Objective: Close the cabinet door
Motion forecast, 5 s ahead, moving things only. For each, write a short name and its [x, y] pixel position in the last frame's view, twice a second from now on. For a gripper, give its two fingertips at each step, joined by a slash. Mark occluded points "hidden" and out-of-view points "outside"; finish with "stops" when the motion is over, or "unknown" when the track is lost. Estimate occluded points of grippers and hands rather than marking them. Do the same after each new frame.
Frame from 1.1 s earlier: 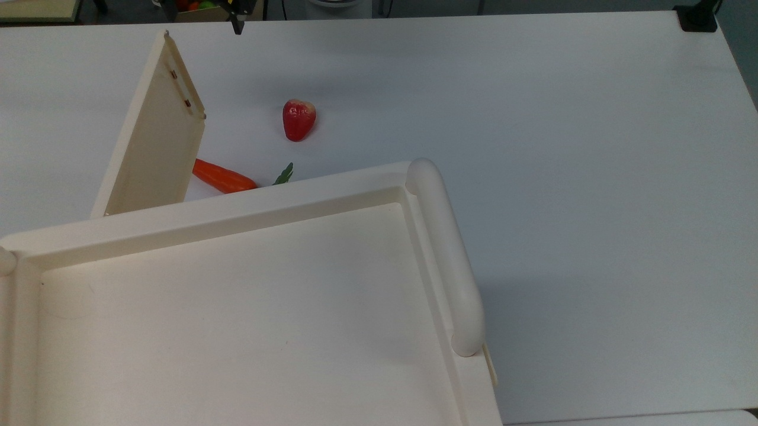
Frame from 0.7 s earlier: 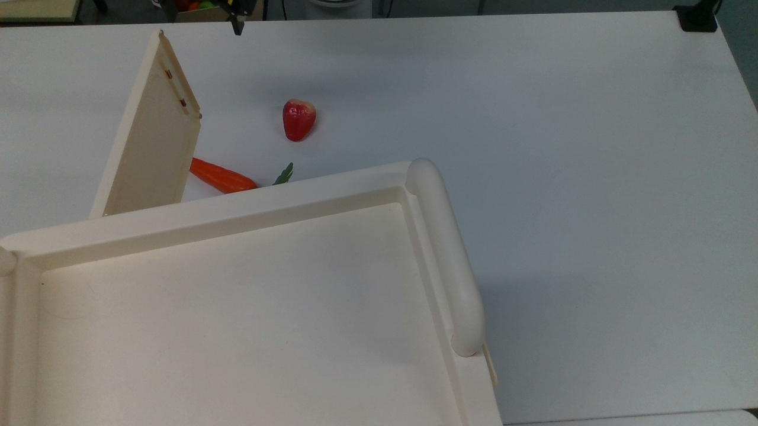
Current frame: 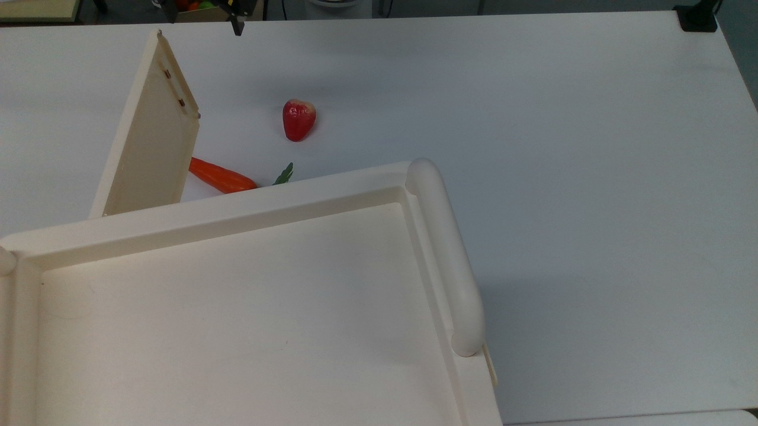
cream cabinet door: [152, 157] [151, 157] [150, 157] [150, 157] [150, 157] [149, 157] [149, 157] [163, 161] [195, 175] [227, 199] [242, 214]
black robot gripper: [171, 21]/[238, 34] [171, 21]/[238, 34] [171, 21]/[238, 34] [183, 33]/[246, 43] [193, 40]/[230, 44] [161, 52]/[167, 52] [120, 90]/[127, 89] [137, 115]/[145, 114] [214, 133]/[221, 132] [291, 160]/[298, 159] [321, 191]/[328, 189]

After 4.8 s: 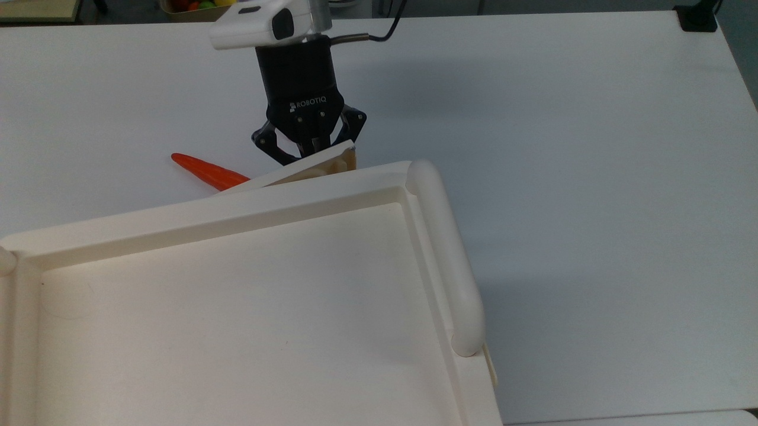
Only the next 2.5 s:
black robot gripper: [316, 180]/[323, 179] [327, 205]/[334, 204] [337, 207]/[344, 206] [310, 196]/[326, 195] [240, 100]/[256, 99] [204, 79]/[252, 83]

